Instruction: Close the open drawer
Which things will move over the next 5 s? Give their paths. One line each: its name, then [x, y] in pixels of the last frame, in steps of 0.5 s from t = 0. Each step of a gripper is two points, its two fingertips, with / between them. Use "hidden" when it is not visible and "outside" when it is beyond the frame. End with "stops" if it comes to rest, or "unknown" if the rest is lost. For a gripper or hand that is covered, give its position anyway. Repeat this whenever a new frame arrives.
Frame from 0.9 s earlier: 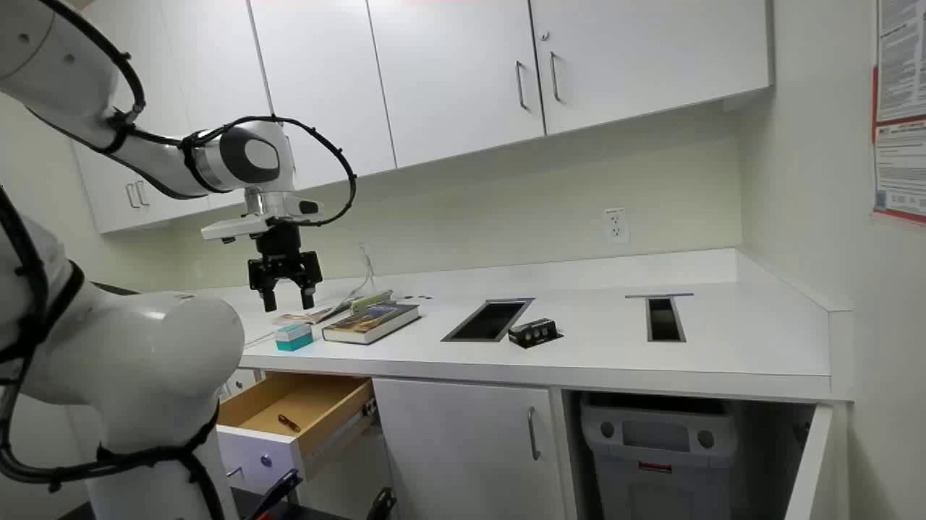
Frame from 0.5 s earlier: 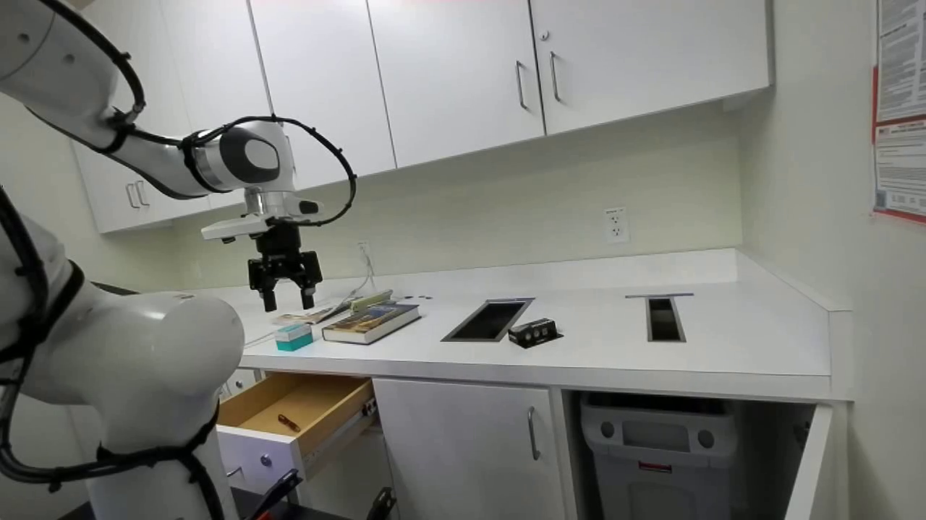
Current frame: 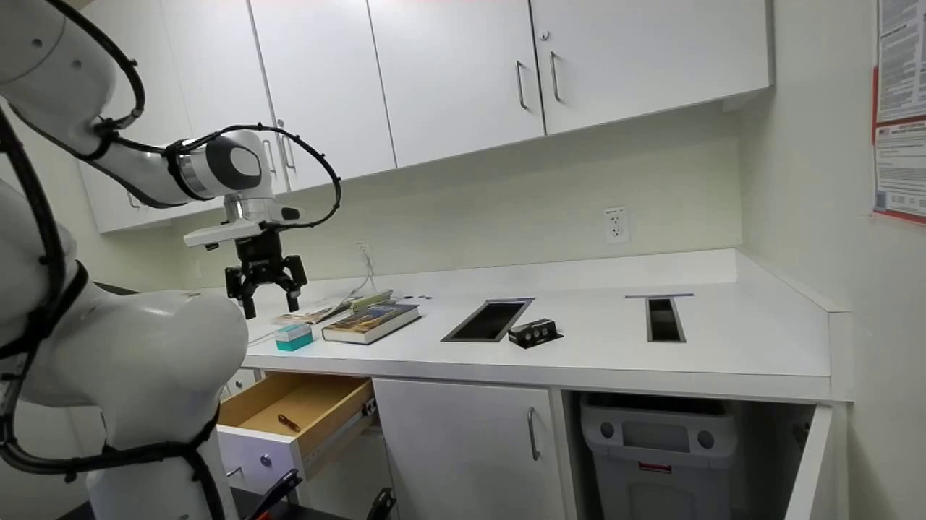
gripper: [294, 311]/[254, 317] [246, 341]/[199, 354] [246, 342]/[199, 355] [225, 353]/[175, 369] [195, 381]/[147, 400] [194, 383]/[149, 402] [154, 412]/[116, 433] [151, 428]/[120, 446] [148, 425]/[140, 439] [153, 445]/[157, 448] [181, 452]/[181, 452]

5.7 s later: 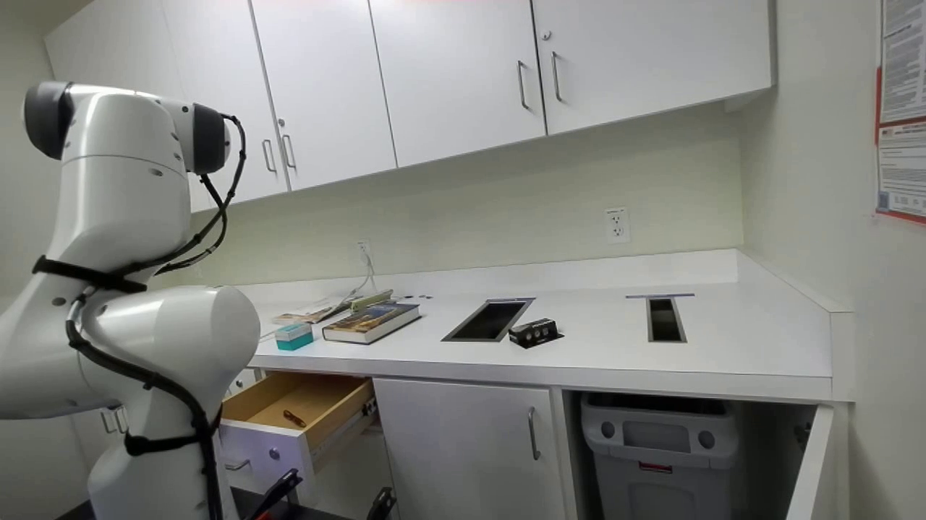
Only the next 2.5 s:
white wooden drawer: [297, 425] [304, 417] [312, 413] [317, 410] stops
small brown marker: [294, 417] [310, 407] [321, 400] hidden hidden hidden
gripper: [213, 440]/[213, 440] [239, 428]/[240, 427] [258, 415]/[258, 415] [273, 406]/[274, 405] [289, 396]/[289, 396] [262, 395]/[263, 395]

